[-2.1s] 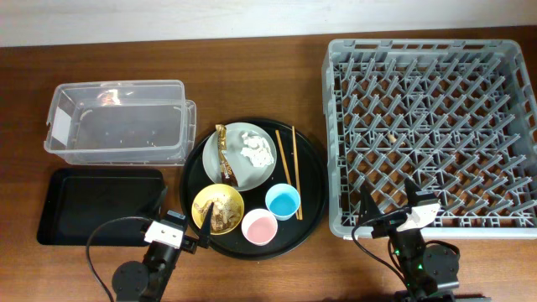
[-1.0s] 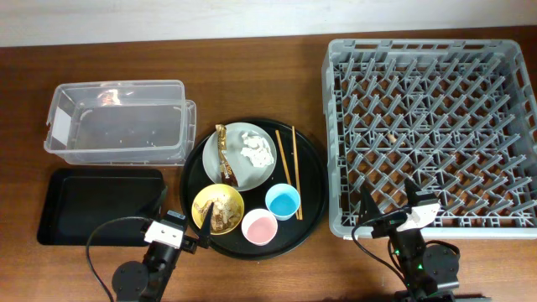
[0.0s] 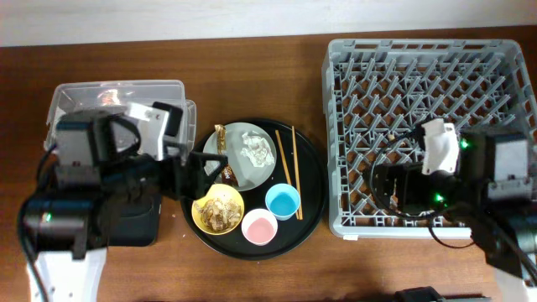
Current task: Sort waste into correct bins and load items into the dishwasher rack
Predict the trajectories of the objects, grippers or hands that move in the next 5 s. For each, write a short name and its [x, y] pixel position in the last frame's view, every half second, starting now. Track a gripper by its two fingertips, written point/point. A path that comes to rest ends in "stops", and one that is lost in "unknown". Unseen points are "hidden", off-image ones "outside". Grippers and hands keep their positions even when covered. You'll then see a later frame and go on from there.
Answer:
pink cup: [259, 226] [260, 227] [266, 176] [282, 166] [309, 163] [369, 163] [391, 179] [384, 180] stops
blue cup: [283, 201] [283, 201] [283, 201] [283, 201] [283, 201] [283, 201] [282, 201] [280, 200] [279, 167] [277, 135] [369, 159]
robot's left gripper: [189, 150]/[226, 161] [239, 226]/[260, 232] [247, 188]/[247, 188] [268, 164]/[268, 164] [268, 161]/[268, 162] [241, 152]/[267, 160] [236, 175]/[274, 186] [264, 195]/[268, 196] [266, 138]/[266, 138] [266, 134]/[266, 134] [250, 151]/[264, 147]
robot's right gripper: [365, 176]/[409, 172] [365, 193]/[409, 191] [357, 184]/[391, 179] [284, 190]/[295, 153] [286, 190]/[289, 165] [396, 199]/[421, 203] [370, 180]/[413, 190] [374, 176]/[417, 185] [339, 189]/[366, 174] [281, 161]/[291, 144] [429, 164]/[454, 175]

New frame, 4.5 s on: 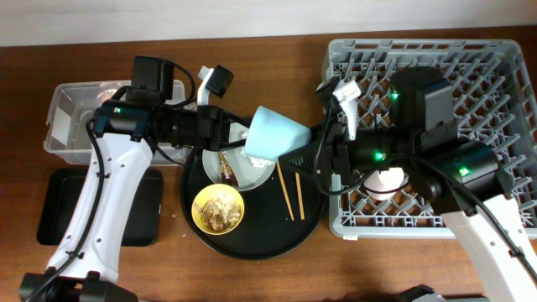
blue cup: [277, 135] [369, 159] [436, 179] [434, 186] hidden hidden hidden hidden hidden hidden hidden
yellow bowl: [218, 209] [218, 209] [218, 209] [217, 208] [207, 202] [171, 186] [132, 187] [124, 184] [133, 186] [131, 186] [169, 200]
food scraps: [219, 213] [219, 213] [219, 213] [218, 212] [208, 206] [167, 194] [123, 214] [125, 212] stops
robot's left gripper: [266, 134]/[266, 134] [250, 151]/[264, 147] [246, 154]/[261, 150] [232, 213]/[250, 214] [237, 206]/[237, 206] [181, 175]/[181, 175] [127, 171]/[127, 171] [133, 170]/[133, 170] [132, 177]/[132, 177] [125, 179]/[125, 179] [180, 195]/[180, 195]
robot's right gripper: [281, 161]/[291, 144] [429, 164]/[454, 175] [415, 171]/[458, 190] [409, 176]/[454, 190] [407, 177]/[451, 192] [406, 178]/[451, 193] [407, 178]/[451, 192] [407, 179]/[451, 193] stops

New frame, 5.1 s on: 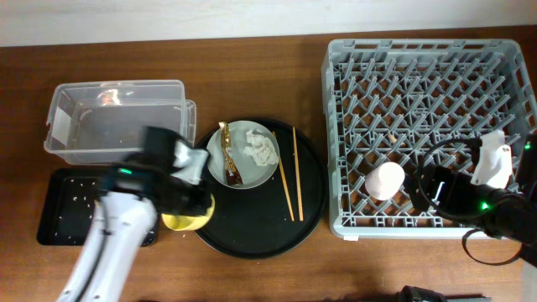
yellow bowl: [188, 206] [207, 207] [220, 209] stops
gold wrapper: [229, 154] [229, 155] [228, 156] hidden [159, 129] [160, 131] hidden hidden [164, 129] stops
crumpled white napkin: [261, 148] [261, 148] [261, 148] [261, 149] [250, 141] [175, 129] hidden hidden [124, 122] stops
wooden chopstick: [298, 174] [292, 176] [287, 177] stops
robot's left gripper: [208, 204]/[208, 204] [212, 162]/[243, 167] [233, 164]/[233, 164] [158, 113]/[176, 109] [261, 153]/[261, 153] [139, 103]/[155, 99] [170, 126]/[223, 140] [122, 112]/[186, 130] [140, 185]/[192, 198] [171, 188]/[214, 207] [172, 188]/[214, 207]
robot's right gripper: [405, 182]/[449, 197] [405, 182]/[449, 197] [405, 181]/[449, 197] [405, 182]/[449, 198] [405, 186]/[449, 202] [405, 186]/[449, 202] [405, 177]/[448, 194] [393, 164]/[431, 185] [386, 166]/[422, 188] [386, 166]/[422, 188] [368, 150]/[398, 164]

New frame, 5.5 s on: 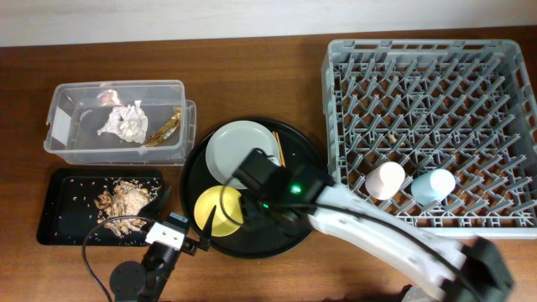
yellow bowl: [220, 211] [219, 213] [225, 210] [293, 166] [447, 109] [421, 125] [395, 142] [395, 142] [395, 142] hidden [396, 142]
wooden chopstick: [284, 176] [284, 176] [283, 175] [280, 171] [280, 171] [280, 171] [280, 171] [282, 171] [312, 146] [349, 121] [345, 134]
wooden chopstick: [287, 177] [287, 177] [287, 176] [284, 171] [284, 171] [284, 171] [284, 171] [288, 170] [294, 169] [294, 169] [306, 133]
robot's right gripper: [247, 215]/[277, 208] [250, 216]/[259, 215] [244, 215]/[250, 214] [337, 155]/[338, 155] [456, 115]/[456, 115] [412, 140]/[427, 136] [278, 198]/[292, 195] [286, 203]/[295, 200] [306, 164]/[306, 164] [304, 171]/[322, 166] [303, 198]/[303, 198]

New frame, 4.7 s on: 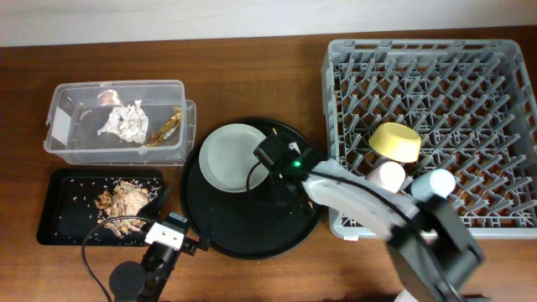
grey plate: [236, 158] [237, 157] [237, 157] [237, 157] [253, 169] [361, 87] [379, 86] [375, 92] stops
wooden chopstick: [294, 169] [315, 109] [346, 147] stops
robot's right gripper: [284, 192]/[301, 187] [314, 160]/[315, 160] [326, 161]/[345, 158] [264, 170]/[280, 173] [283, 184]/[283, 184] [414, 102]/[415, 103] [393, 96]/[409, 97] [293, 145]/[350, 124] [388, 171]/[450, 157] [376, 205]/[420, 199] [366, 185]/[408, 178]

